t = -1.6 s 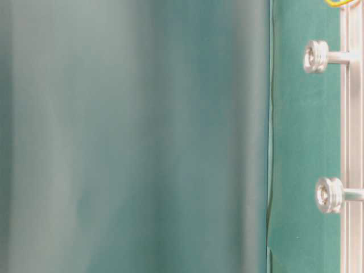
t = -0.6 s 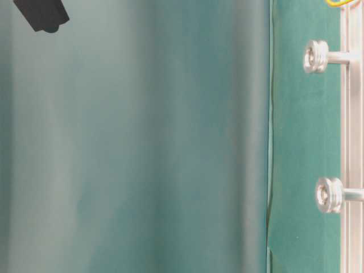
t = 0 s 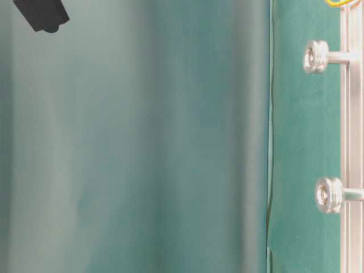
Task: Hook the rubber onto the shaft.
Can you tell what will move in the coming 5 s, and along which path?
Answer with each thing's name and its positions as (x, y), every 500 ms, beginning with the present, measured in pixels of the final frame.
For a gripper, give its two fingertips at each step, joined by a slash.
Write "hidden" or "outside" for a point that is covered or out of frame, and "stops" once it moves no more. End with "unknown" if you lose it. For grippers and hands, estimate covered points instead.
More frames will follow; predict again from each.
orange rubber band: (340, 2) (340, 2) (340, 2) (340, 2) (340, 2) (340, 2) (343, 1) (345, 3) (338, 4) (296, 9) (246, 13)

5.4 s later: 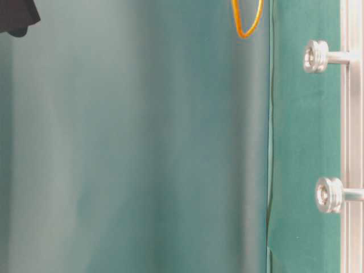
orange rubber band: (247, 13) (243, 28) (240, 45) (243, 47) (280, 51) (290, 48) (290, 48) (296, 50) (301, 51) (305, 45) (311, 37)
black robot gripper: outside outside (232, 8)/(230, 17) (236, 11)/(233, 20) (275, 15)/(272, 24) (291, 10)/(288, 19) (292, 10)/(289, 19) (297, 8)/(294, 17) (302, 7)/(299, 16) (309, 2)/(306, 7) (319, 0)/(316, 0)

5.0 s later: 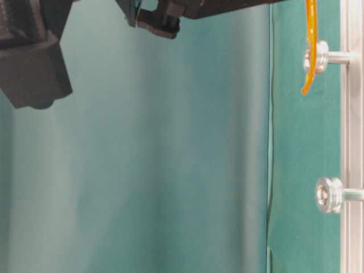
orange rubber band: (311, 37) (314, 34) (317, 34) (318, 44) (309, 75) (307, 79) (310, 69) (305, 75) (302, 97) (303, 109) (306, 118)
black robot gripper: (318, 0)/(315, 0) (324, 0)/(322, 0) (329, 0)/(326, 0) (333, 32)/(331, 33) (321, 91)/(319, 90) (313, 108)/(315, 101) (315, 97)/(316, 88) (298, 128)/(300, 120) (293, 169)/(295, 161) (297, 190)/(300, 182) (303, 206)/(305, 198)

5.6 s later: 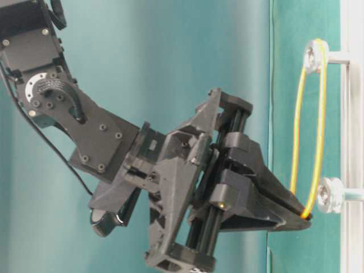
orange rubber band: (309, 129) (317, 130) (321, 131) (323, 131) (326, 129) (328, 127) (327, 126) stops
black robot gripper: (310, 225)/(312, 217) (326, 227)/(328, 220) (335, 227)/(335, 219) (341, 228)/(341, 221) (348, 212)/(349, 204) (353, 174)/(354, 167) (351, 147)/(352, 141) (347, 141)/(348, 135) (350, 162)/(342, 117) (351, 166)/(341, 112) (305, 159)/(303, 108)

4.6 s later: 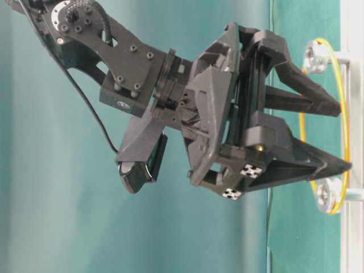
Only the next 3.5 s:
black robot gripper: (351, 165)/(341, 111) (294, 157)/(293, 107) (238, 149)/(246, 102) (217, 133)/(226, 96) (217, 112)/(223, 89) (218, 91)/(221, 82) (206, 60)/(204, 62) (186, 22)/(178, 34)

